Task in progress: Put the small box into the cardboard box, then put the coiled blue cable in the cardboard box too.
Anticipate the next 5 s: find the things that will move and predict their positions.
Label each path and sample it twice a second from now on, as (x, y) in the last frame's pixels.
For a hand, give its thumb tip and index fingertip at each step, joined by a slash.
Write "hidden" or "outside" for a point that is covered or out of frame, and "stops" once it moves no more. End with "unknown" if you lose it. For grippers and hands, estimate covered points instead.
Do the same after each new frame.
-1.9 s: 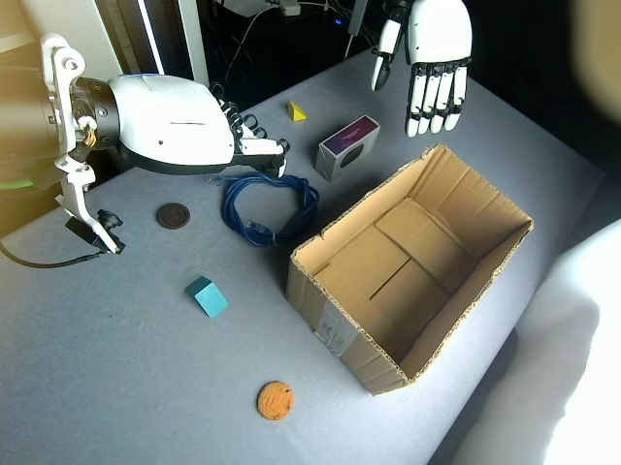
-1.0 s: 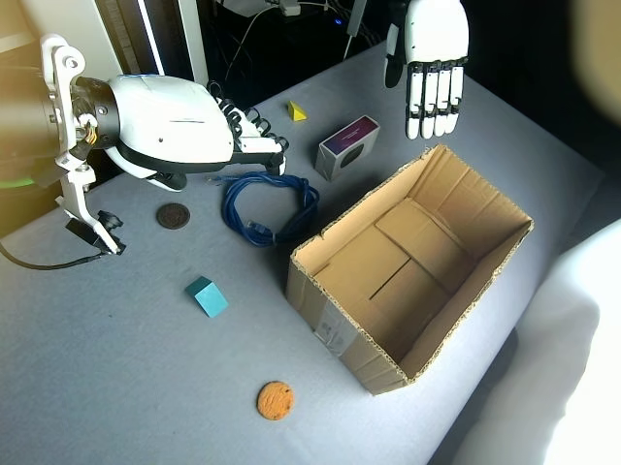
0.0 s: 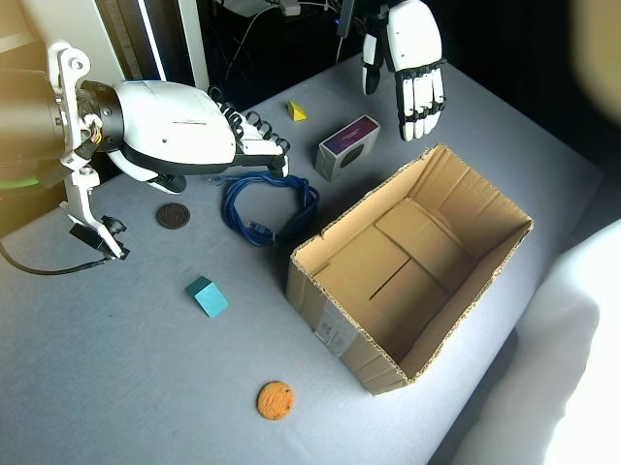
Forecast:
small white and purple box: (347, 147) (347, 147) (346, 146) (343, 144) (339, 141) (334, 137) (334, 127) (370, 122) (404, 119) (428, 117) (461, 112)
right robot hand: (368, 94)/(407, 140) (354, 100)/(394, 145) (339, 109)/(368, 151) (331, 115)/(362, 156) (320, 119)/(349, 161) (318, 121)/(342, 159) (326, 117)/(340, 142) (362, 113)/(376, 137) (396, 109)/(410, 133) (418, 108)/(434, 132) (448, 103)/(468, 126)

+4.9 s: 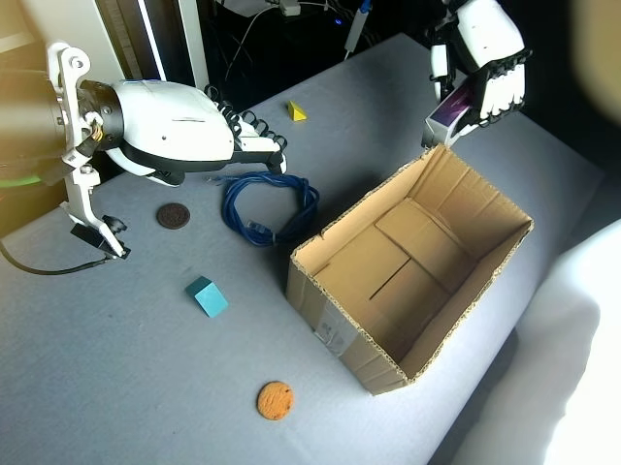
small white and purple box: (453, 113) (491, 108) (502, 107) (456, 135) (434, 150) (434, 156) (433, 212) (410, 280) stops
left robot hand: (181, 183)/(278, 174) (180, 184)/(275, 176) (179, 182)/(276, 175) (179, 184)/(276, 175) (180, 185)/(277, 175) (184, 191)/(279, 179) (186, 196)/(281, 183) (195, 205)/(289, 185) (199, 228)/(275, 214) (220, 231)/(277, 214) (221, 233)/(274, 221)
right robot hand: (442, 105)/(461, 128) (473, 96)/(498, 117) (482, 92)/(507, 115) (442, 116)/(458, 146) (422, 131)/(435, 161) (419, 135)/(437, 165) (408, 143)/(459, 178) (402, 137)/(511, 176) (426, 114)/(521, 151) (415, 102)/(491, 139) (384, 84)/(441, 129)

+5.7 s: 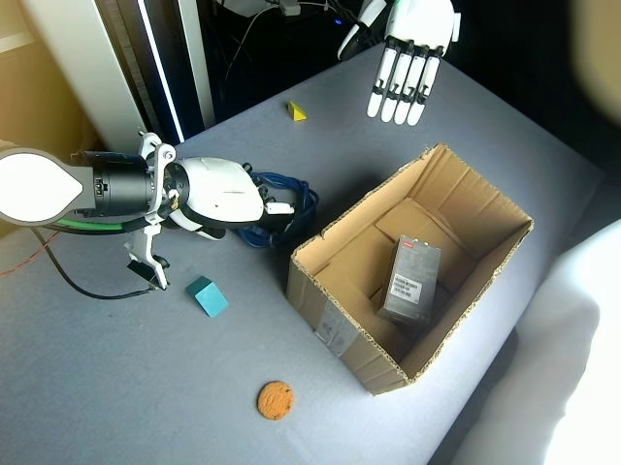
coiled blue cable: (271, 209) (271, 209) (272, 210) (278, 191) (285, 172) (299, 152) (329, 116) (363, 111) (399, 142) (431, 173) (447, 212)
left robot hand: (221, 237)/(271, 231) (221, 236)/(269, 231) (224, 232)/(268, 231) (235, 219)/(271, 215) (246, 206)/(275, 200) (262, 192)/(285, 186) (293, 167)/(312, 156) (323, 168)/(343, 153) (349, 192)/(370, 185) (370, 216)/(396, 217) (381, 243)/(409, 251)
right robot hand: (341, 59)/(372, 116) (329, 49)/(346, 103) (321, 48)/(336, 104) stops

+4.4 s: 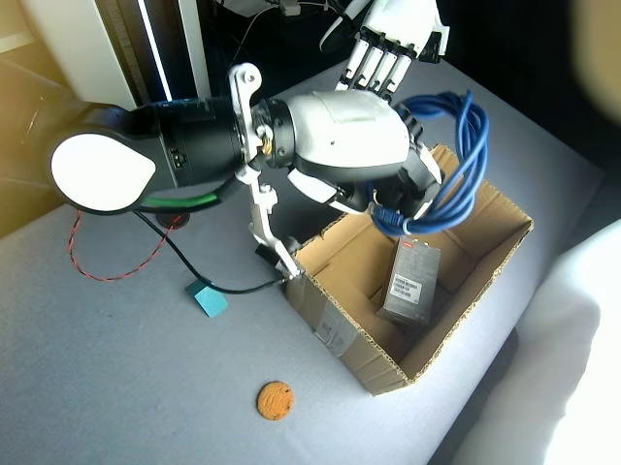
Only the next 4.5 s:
small white and purple box: (410, 280) (410, 280) (410, 280) (395, 280) (384, 283) stops
coiled blue cable: (426, 164) (449, 210) (440, 217) (423, 233) (402, 258) (393, 268) stops
left robot hand: (367, 210)/(393, 209) (382, 241)/(408, 248) (378, 251)/(411, 261) (366, 249)/(449, 253) (359, 241)/(467, 242) (354, 234)/(471, 229) (353, 225)/(485, 214) (345, 196)/(472, 175) (337, 168)/(460, 135) (330, 145)/(450, 104)

